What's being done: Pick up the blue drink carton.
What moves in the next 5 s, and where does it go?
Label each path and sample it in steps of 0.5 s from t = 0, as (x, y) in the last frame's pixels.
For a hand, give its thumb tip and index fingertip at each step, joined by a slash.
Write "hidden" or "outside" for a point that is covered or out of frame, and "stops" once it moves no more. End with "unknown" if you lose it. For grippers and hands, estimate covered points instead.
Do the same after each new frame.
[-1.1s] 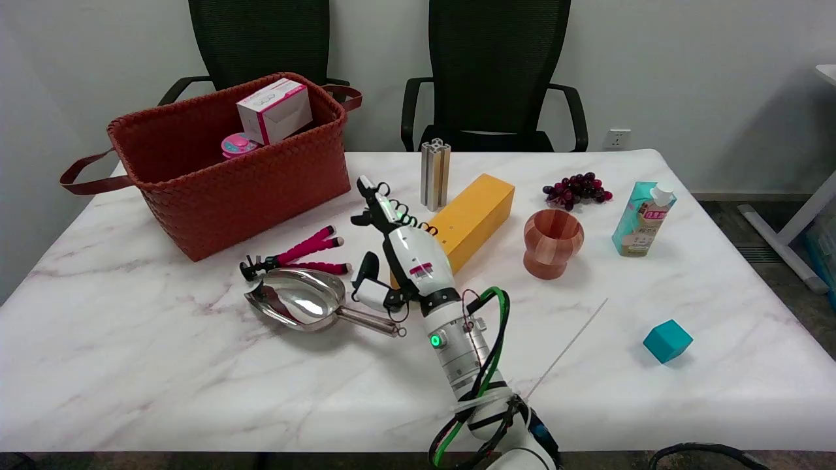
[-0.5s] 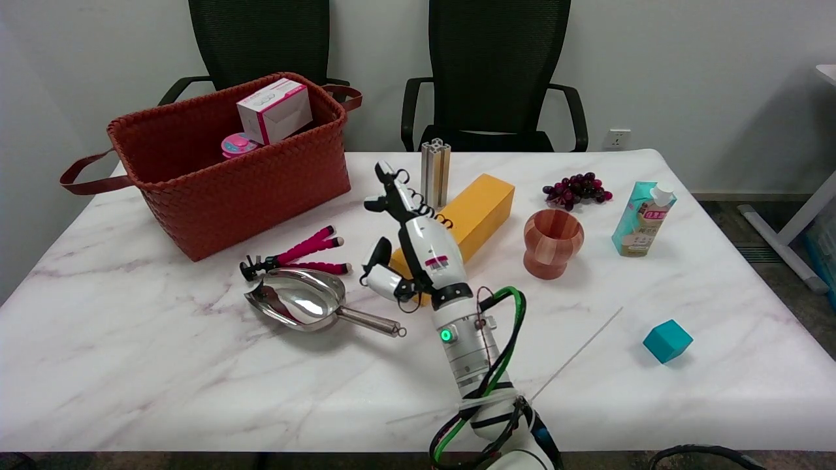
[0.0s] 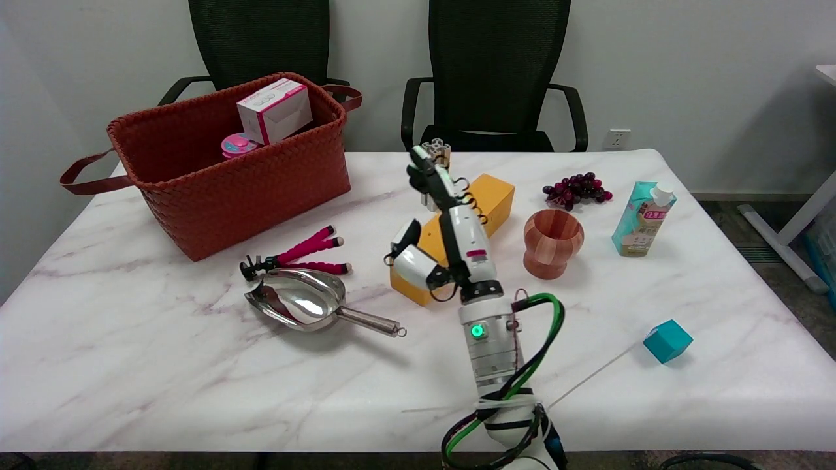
five-fingered robot hand: (414, 222)/(415, 148) (427, 206)/(515, 108) (511, 164)/(600, 89) (582, 158)/(689, 93) (614, 167)/(736, 116) (633, 177)/(745, 142) (628, 183)/(730, 157) (620, 190)/(712, 169) (612, 198)/(695, 179) (611, 201)/(691, 184) (614, 200)/(688, 185)

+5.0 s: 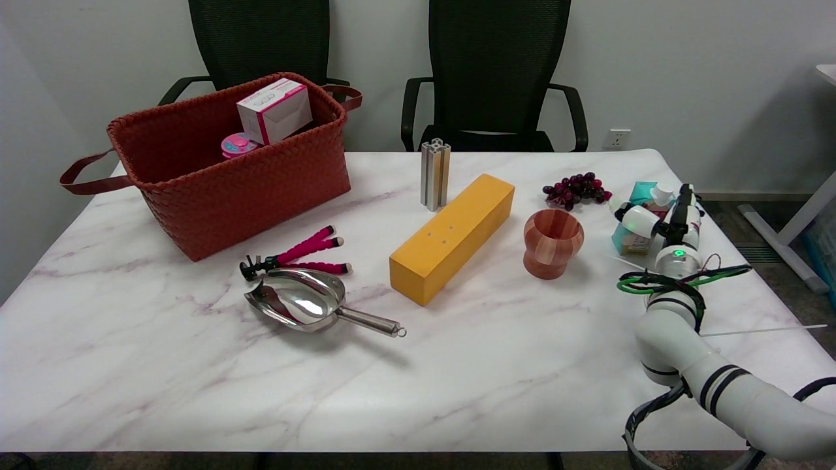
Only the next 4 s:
blue drink carton: (643, 219) (642, 219) (641, 218) (641, 218) (643, 217) (645, 216) (647, 213) (641, 175) (620, 110)
five-fingered robot hand: (614, 200)/(688, 185) (615, 196)/(685, 182) (614, 197)/(677, 183) (616, 197)/(670, 187) (619, 195)/(664, 192) (622, 193)/(659, 193) (623, 188)/(657, 191) (617, 149)/(653, 150) (592, 81)/(632, 84)

